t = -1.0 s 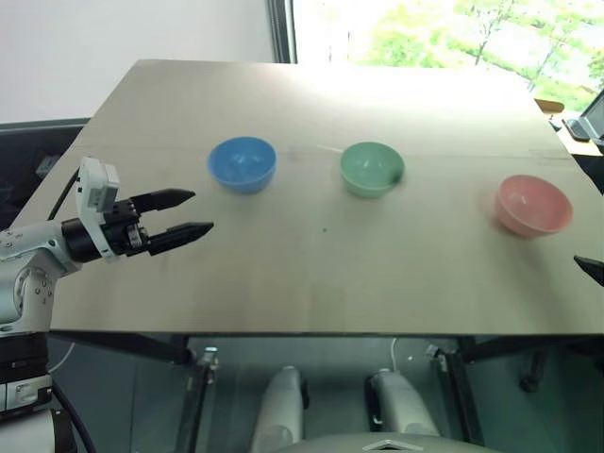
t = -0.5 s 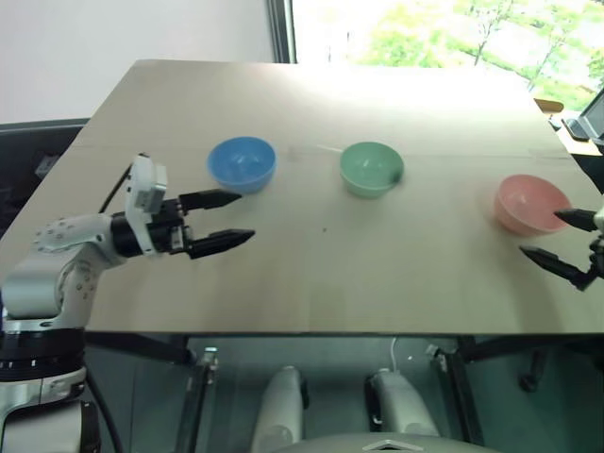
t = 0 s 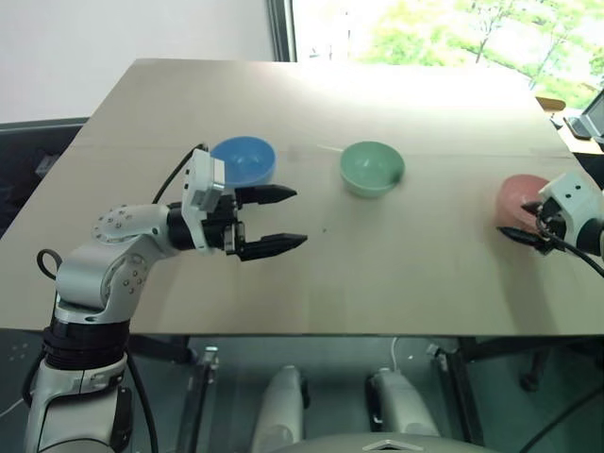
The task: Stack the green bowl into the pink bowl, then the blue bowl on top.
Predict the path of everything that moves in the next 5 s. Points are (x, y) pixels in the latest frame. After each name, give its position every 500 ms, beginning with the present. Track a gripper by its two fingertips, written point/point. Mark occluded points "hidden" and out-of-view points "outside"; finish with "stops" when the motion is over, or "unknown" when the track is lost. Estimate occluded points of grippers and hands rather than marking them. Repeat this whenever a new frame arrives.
pink bowl: (533, 206) (489, 205) (434, 204) (395, 195) (402, 200) (403, 201) (399, 201) (398, 201) (400, 201) (408, 202) (408, 202)
green bowl: (372, 169) (369, 167) (366, 165) (357, 155) (354, 152) (349, 151) (346, 150) (346, 149) (353, 139) (381, 122) (407, 197)
blue bowl: (242, 164) (241, 164) (239, 164) (239, 164) (239, 164) (234, 166) (230, 166) (229, 166) (231, 166) (236, 163) (236, 163)
left gripper: (297, 193)/(308, 238) (296, 196)/(309, 241) (292, 199)/(307, 243) (288, 202)/(305, 245) (285, 205)/(303, 245) (267, 203)/(291, 240) (242, 204)/(272, 237) (233, 203)/(268, 235) (233, 202)/(267, 233) (242, 200)/(272, 235) (262, 210)/(279, 256)
right gripper: (520, 206)/(496, 227) (477, 214)/(464, 227) (425, 221)/(417, 232) (387, 216)/(382, 227) (394, 218)/(389, 242) (389, 146)/(375, 185) (344, 149)/(335, 179) (332, 157)/(325, 178) (337, 159)/(335, 167) (372, 140)/(369, 151) (402, 193)/(397, 210)

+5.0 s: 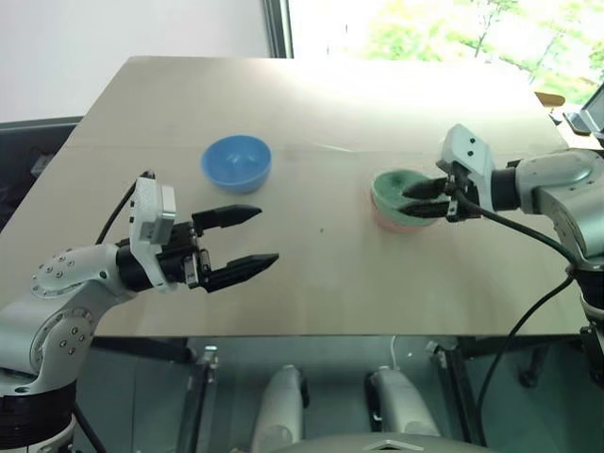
blue bowl: (236, 163) (239, 163) (239, 163) (247, 153) (256, 144) (273, 135) (310, 133) (382, 141) (410, 171) (411, 188) (411, 188)
left gripper: (262, 210)/(279, 256) (226, 169)/(261, 203) (242, 176)/(258, 203) (251, 171)/(263, 191) (261, 167)/(269, 179) (279, 163)/(284, 171) (311, 163)/(317, 171) (371, 161)/(374, 173) (400, 166)/(394, 186) (377, 142)/(373, 186) (302, 163)/(321, 198)
right gripper: (402, 193)/(397, 210) (415, 142)/(390, 186) (394, 147)/(372, 197) (416, 155)/(394, 204) (438, 162)/(415, 211) (497, 176)/(477, 226) (583, 193)/(560, 243) (583, 205)/(555, 253) (579, 207)/(550, 255) (577, 207)/(546, 253) (570, 196)/(534, 237)

